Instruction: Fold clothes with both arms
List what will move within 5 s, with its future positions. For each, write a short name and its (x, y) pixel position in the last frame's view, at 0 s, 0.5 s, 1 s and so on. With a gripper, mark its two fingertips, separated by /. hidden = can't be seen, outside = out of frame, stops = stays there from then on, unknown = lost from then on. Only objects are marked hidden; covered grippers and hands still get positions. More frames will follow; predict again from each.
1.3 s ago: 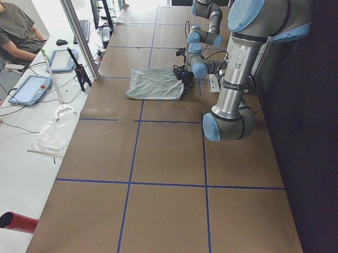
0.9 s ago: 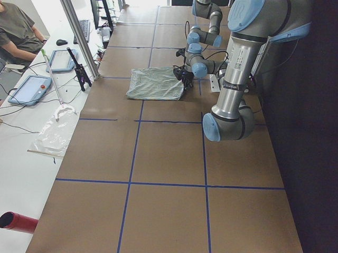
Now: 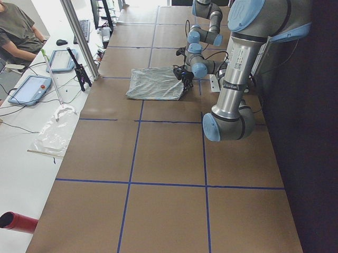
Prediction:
striped garment: (156, 84) (161, 83) (165, 81) (163, 82) (159, 83) (157, 82) (156, 82) stops
robot's left gripper: (185, 91)/(185, 90) (188, 85)/(188, 85) (196, 81)/(196, 81) (180, 78)/(180, 78) (164, 80)/(164, 79) (160, 84)/(160, 83) (150, 86)/(150, 86) (124, 97)/(121, 89) (126, 100)/(123, 89) (121, 108)/(121, 95) (103, 144)/(111, 130)
robot's right gripper: (186, 76)/(186, 76) (190, 71)/(190, 71) (194, 68)/(194, 67) (177, 62)/(178, 62) (164, 64)/(164, 64) (154, 68)/(154, 68) (147, 69)/(148, 69) (127, 62)/(134, 60) (124, 55)/(131, 51) (131, 29)/(134, 23) (147, 4)/outside

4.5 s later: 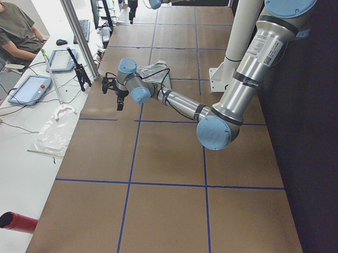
robot's left gripper: (119, 110)/(120, 97) (102, 147)/(111, 134) (111, 174)/(123, 158) (125, 188)/(135, 171) (139, 177)/(145, 159) stops
robot's right gripper: (132, 26)/(135, 20) (149, 3)/outside outside (168, 2)/outside (167, 4)/(167, 1) (165, 6)/(165, 2) (164, 5)/(165, 1) (166, 4)/(167, 0) stops

